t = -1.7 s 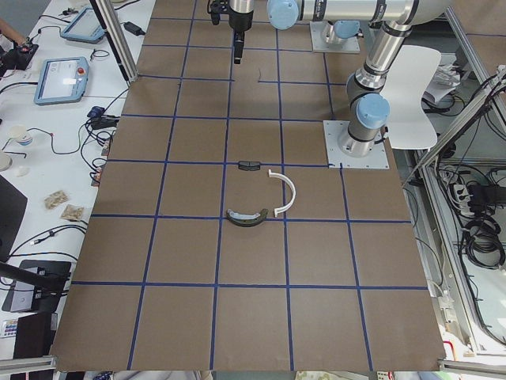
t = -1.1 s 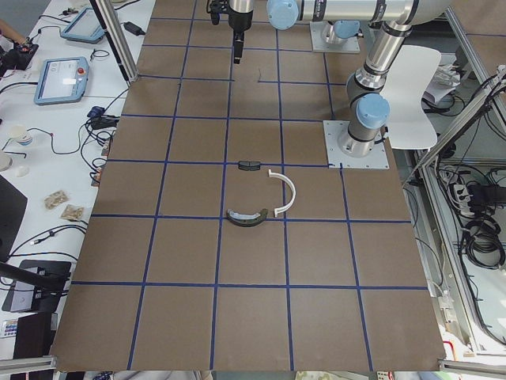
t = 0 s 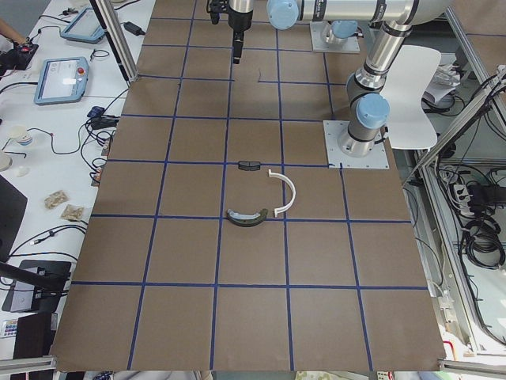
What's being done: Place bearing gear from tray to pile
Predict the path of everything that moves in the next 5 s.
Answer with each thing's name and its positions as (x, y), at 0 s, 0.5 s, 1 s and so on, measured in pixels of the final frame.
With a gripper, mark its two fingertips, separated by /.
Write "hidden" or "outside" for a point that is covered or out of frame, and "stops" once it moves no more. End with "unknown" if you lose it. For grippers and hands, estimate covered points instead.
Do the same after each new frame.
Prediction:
robot's right gripper: outside outside outside outside outside outside outside outside outside outside (225, 22)/(226, 20)

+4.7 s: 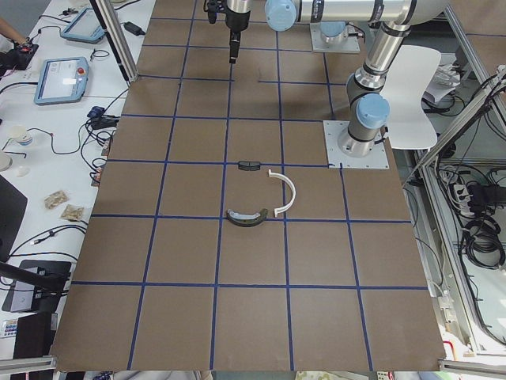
small black bearing gear: hidden hidden hidden (248, 71) hidden hidden hidden (251, 86) stops
robot's left gripper: (232, 64)/(233, 47) (229, 63)/(230, 47) (229, 63)/(230, 47) (229, 64)/(230, 48) (236, 88)/(236, 72) (246, 105)/(244, 89) (254, 95)/(251, 79) (253, 93)/(250, 79) (251, 95)/(248, 81) (250, 94)/(248, 82) (250, 91)/(250, 87)
robot's right gripper: (227, 4)/(228, 2) (227, 34)/(229, 32) (239, 59)/(241, 57) (250, 74)/(251, 72) (251, 81)/(253, 78) (240, 72)/(244, 66) (229, 38)/(233, 30) (234, 8)/(232, 1) outside outside outside

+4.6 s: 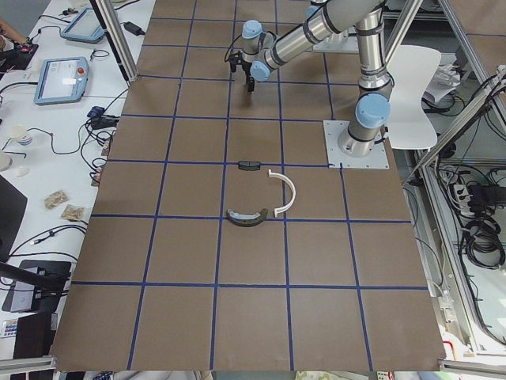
small black bearing gear: (250, 89) (249, 88) (245, 96) (235, 123) (224, 150) (225, 161) (227, 168) (230, 175) stops
robot's left gripper: (250, 94)/(249, 83) (250, 91)/(250, 86) (239, 89)/(239, 85) (227, 115)/(228, 110) (226, 156)/(228, 151) (228, 172)/(230, 166) (228, 174)/(231, 161) (225, 140)/(229, 122) (230, 95)/(232, 79) (236, 70)/(239, 54) (239, 66)/(242, 51)
robot's right gripper: outside outside outside outside outside outside outside outside outside (234, 24)/(231, 23) (237, 50)/(234, 49)

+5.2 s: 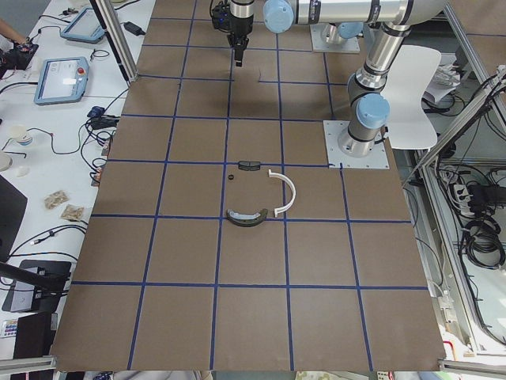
small black bearing gear: hidden hidden (251, 82) (250, 84) (250, 86) (249, 87) (248, 88) (248, 86) (248, 84) (247, 89) (244, 107)
robot's left gripper: (239, 67)/(242, 51) (239, 68)/(242, 52) (239, 69)/(242, 53) (248, 74)/(251, 58) (254, 84)/(255, 70) (251, 88)/(252, 74) (249, 93)/(250, 80) (251, 93)/(251, 82) (250, 88)/(250, 85) (243, 85)/(244, 82) (249, 109)/(250, 105)
robot's right gripper: (242, 62)/(239, 61) (251, 78)/(249, 77) (253, 85)/(250, 83) (249, 76)/(239, 70) (243, 38)/(237, 32) outside outside outside outside stops

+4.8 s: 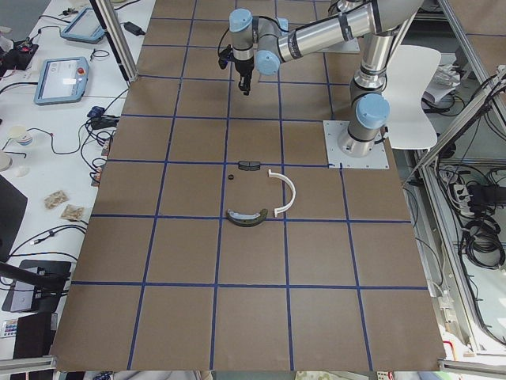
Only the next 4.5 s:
small black bearing gear: (246, 93) (241, 134) (236, 173) (236, 183) stops
robot's left gripper: (247, 96)/(248, 92) (250, 142)/(252, 138) (237, 175)/(239, 171) (233, 186)/(235, 181) (231, 185)/(237, 168) (234, 134)/(237, 115) (235, 68)/(236, 53) (236, 64)/(236, 49) (243, 66)/(243, 51) (246, 66)/(245, 51)

